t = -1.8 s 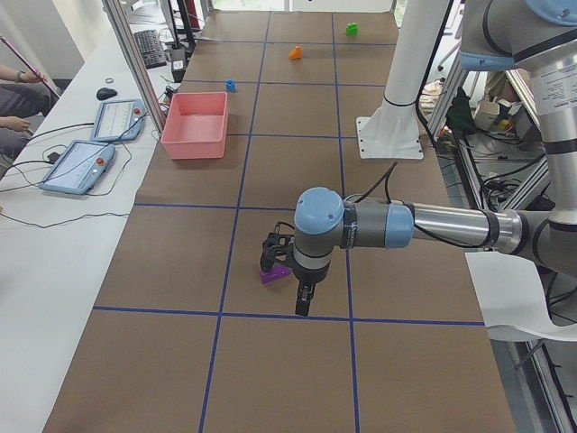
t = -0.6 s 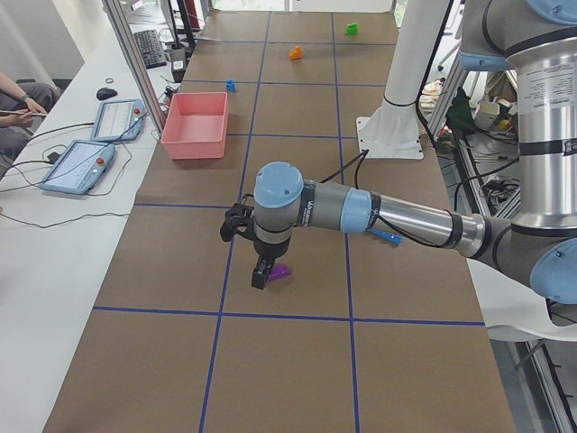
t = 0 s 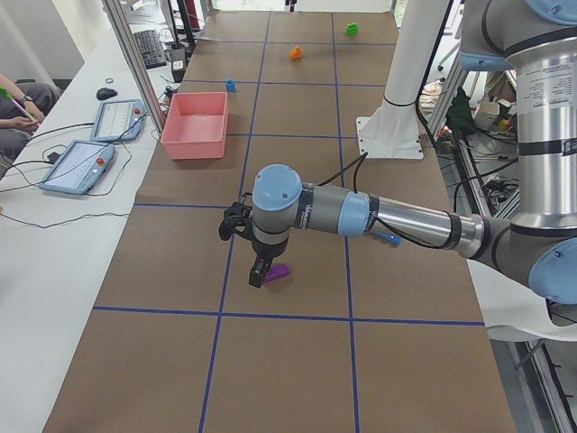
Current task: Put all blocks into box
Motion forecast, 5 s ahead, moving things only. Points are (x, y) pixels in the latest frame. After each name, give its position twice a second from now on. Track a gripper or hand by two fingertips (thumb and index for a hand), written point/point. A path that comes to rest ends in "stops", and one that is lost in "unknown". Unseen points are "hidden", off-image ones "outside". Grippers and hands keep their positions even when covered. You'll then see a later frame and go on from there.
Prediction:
orange block: (295, 53) (295, 53) (294, 53) (292, 52) (291, 51) (278, 50) (256, 51) (233, 66) (211, 80) (205, 91) (207, 99)
hand on the right: (37, 115)/(43, 120) (37, 115)/(43, 120) (37, 115)/(43, 120) (37, 115)/(43, 120) (37, 115)/(43, 120) (37, 115)/(43, 120) (37, 115)/(43, 120) (37, 115)/(43, 120) (37, 114)/(43, 119) (24, 99)/(31, 107) (7, 79)/(14, 89)
robot's right gripper: (291, 13)/(287, 7) (291, 35)/(287, 28) (294, 53)/(290, 45) (298, 56)/(295, 51) (297, 56)/(296, 53) (283, 52)/(282, 49) (259, 54)/(259, 51) (229, 64)/(229, 61) (212, 82)/(213, 78) (209, 98)/(210, 94) (209, 99)/(210, 94)

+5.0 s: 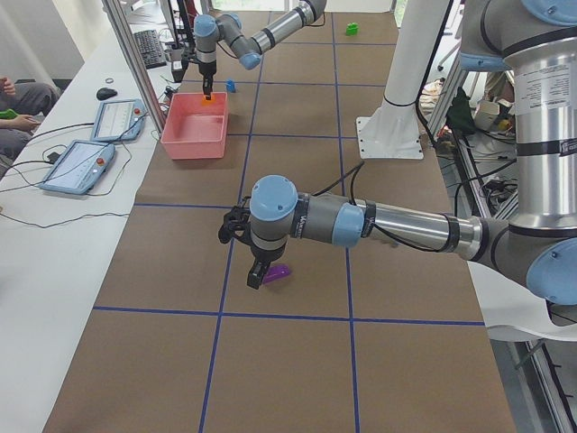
orange block: (207, 99) (209, 104) (211, 108) stops
purple block: (275, 273) (275, 273) (275, 273) (275, 273) (275, 273) (275, 273) (275, 273) (276, 273) (261, 241) (243, 204) (230, 181)
hand on the left: (32, 117)/(40, 124) (32, 117)/(40, 124) (32, 117)/(40, 124) (32, 117)/(40, 124) (32, 117)/(40, 124) (32, 117)/(40, 124) (32, 118)/(40, 124) (32, 118)/(40, 124) (26, 117)/(33, 123) (20, 115)/(25, 120) (20, 110)/(25, 117)
hand on the right: (6, 79)/(14, 89) (14, 73)/(22, 82) (22, 66)/(30, 76) (31, 63)/(39, 73) (44, 76)/(50, 82) (50, 90)/(55, 94) (40, 107)/(47, 112) (38, 109)/(45, 114) (37, 110)/(43, 115) (35, 111)/(42, 117) (31, 114)/(38, 119)
robot's left gripper: (257, 282)/(272, 253) (257, 282)/(272, 253) (260, 274)/(274, 245) (267, 266)/(276, 238) (265, 281)/(266, 255) (268, 280)/(264, 256) (266, 285)/(262, 262) (265, 282)/(263, 269) (259, 258)/(259, 249) (230, 204)/(232, 196) (207, 152)/(209, 145)
robot's right gripper: (209, 99)/(210, 94) (207, 97)/(209, 85) (212, 79)/(215, 67) (239, 55)/(239, 44) (267, 23)/(264, 13) (283, 2)/outside outside stops

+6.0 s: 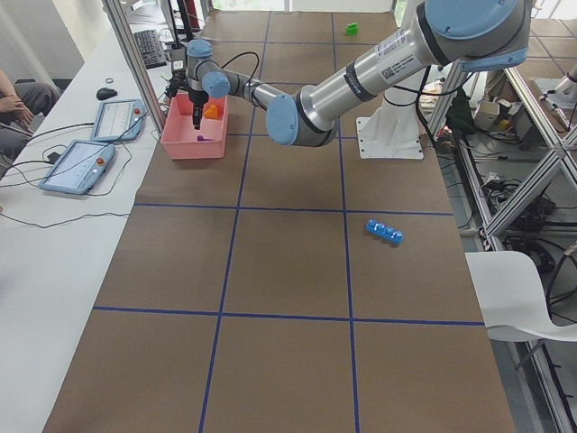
small blue block: hidden hidden hidden (230, 86) (230, 86) (230, 86) (230, 86) (230, 86) (228, 83) (225, 80) (215, 82)
hand on the right: (24, 118)/(31, 124) (24, 119)/(31, 124) (24, 119)/(31, 125) (25, 120)/(31, 125) (27, 119)/(33, 124) (29, 117)/(36, 122) (32, 113)/(40, 118) (35, 108)/(44, 113) stops
robot's left gripper: (198, 129)/(200, 120) (204, 133)/(207, 119) (221, 147)/(225, 131) (249, 164)/(257, 146) (274, 189)/(287, 172) (277, 194)/(290, 176) (277, 194)/(290, 176) (276, 194)/(289, 176) (276, 193)/(289, 175) (276, 194)/(289, 176) (280, 206)/(292, 187)
robot's right gripper: outside outside (275, 8)/outside (263, 30)/(261, 22) (252, 49)/(254, 40) (239, 74)/(245, 64) (230, 84)/(238, 74) (228, 91)/(236, 81) (230, 91)/(236, 84) (226, 81)/(229, 77) (217, 77)/(220, 74)

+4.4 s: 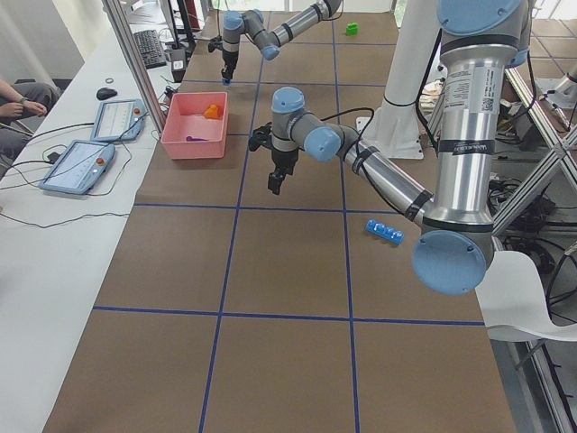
small blue block: (226, 80) (217, 82) (207, 84) (207, 95) (210, 108) (213, 119) (216, 130) stops
hand on the right: (35, 109)/(44, 114) (35, 110)/(44, 114) (35, 110)/(44, 114) (35, 109)/(44, 113) (33, 111)/(41, 116) (30, 115)/(37, 121) (26, 119)/(33, 125) stops
robot's left gripper: (276, 194)/(289, 176) (279, 202)/(291, 184) (287, 224)/(298, 204) (288, 225)/(299, 205) (288, 226)/(299, 206) (288, 226)/(299, 206) (291, 228)/(300, 207) (307, 236)/(317, 216) (334, 235)/(343, 216) (354, 231)/(364, 214) (370, 232)/(380, 216)
robot's right gripper: (227, 82)/(230, 79) (219, 78)/(221, 74) (209, 82)/(211, 78) (207, 100)/(209, 95) (213, 112)/(214, 107) (214, 114)/(215, 107) (214, 106)/(216, 94) (224, 83)/(227, 72) (242, 55)/(242, 44) (253, 38)/(252, 28) (255, 37)/(253, 26)

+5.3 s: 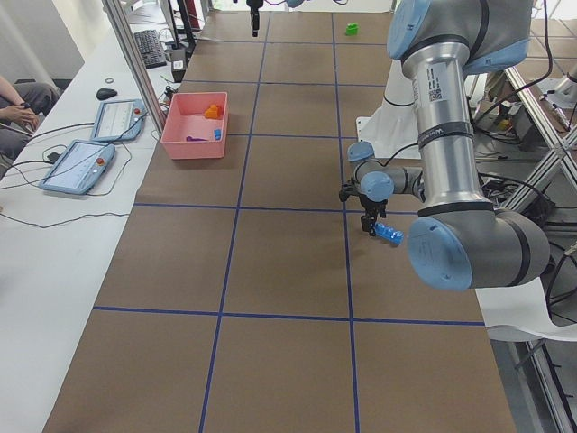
long blue block: (384, 232) (384, 232) (384, 232) (384, 229) (380, 221) (353, 185) (322, 152) (286, 122) (246, 109) (210, 103) (204, 113)
hand on the right: (29, 122)/(35, 127) outside outside outside (34, 68)/(41, 70) (35, 75)/(42, 78) (34, 89)/(41, 93) (30, 112)/(36, 118) stops
robot's left gripper: (373, 235)/(383, 218) (377, 236)/(386, 220) (379, 236)/(387, 222) (381, 234)/(386, 226) (378, 226)/(381, 220) (354, 192)/(356, 186) (322, 154)/(323, 147) (285, 125)/(285, 118) (240, 110)/(240, 104) (210, 108)/(208, 103) (204, 111)/(202, 106)
robot's right gripper: (255, 37)/(253, 27) (254, 37)/(253, 27) (255, 37)/(253, 27) (254, 37)/(253, 27) (254, 37)/(253, 27) (255, 36)/(253, 26) (261, 30)/(257, 20) (275, 22)/(270, 12) (287, 19)/(282, 10) (299, 20)/(294, 11) (309, 19)/(304, 11)

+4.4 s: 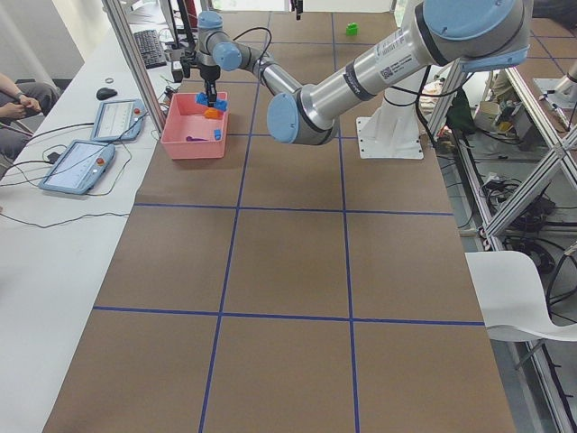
long blue block: (211, 102) (205, 112) (199, 122) (194, 130) stops
hand on the left: (22, 106)/(26, 113) (22, 107)/(27, 113) (23, 107)/(27, 113) (24, 107)/(28, 114) (24, 108)/(29, 114) (24, 109)/(30, 115) (24, 111)/(30, 118) (24, 114)/(30, 123) (23, 118)/(30, 129) (20, 111)/(26, 119) (16, 105)/(22, 109)
robot's left gripper: (212, 107)/(210, 102) (204, 111)/(201, 106) (212, 111)/(208, 98) (226, 115)/(226, 100) (252, 164)/(257, 147) (273, 206)/(283, 188) (279, 208)/(289, 188) stops
robot's right gripper: (297, 20)/(292, 11) (308, 19)/(303, 11) (311, 19)/(307, 11) (320, 19)/(317, 11) (331, 21)/(327, 13) (342, 23)/(337, 15) (350, 24)/(345, 18) (353, 27)/(348, 21) (351, 29)/(348, 25) stops

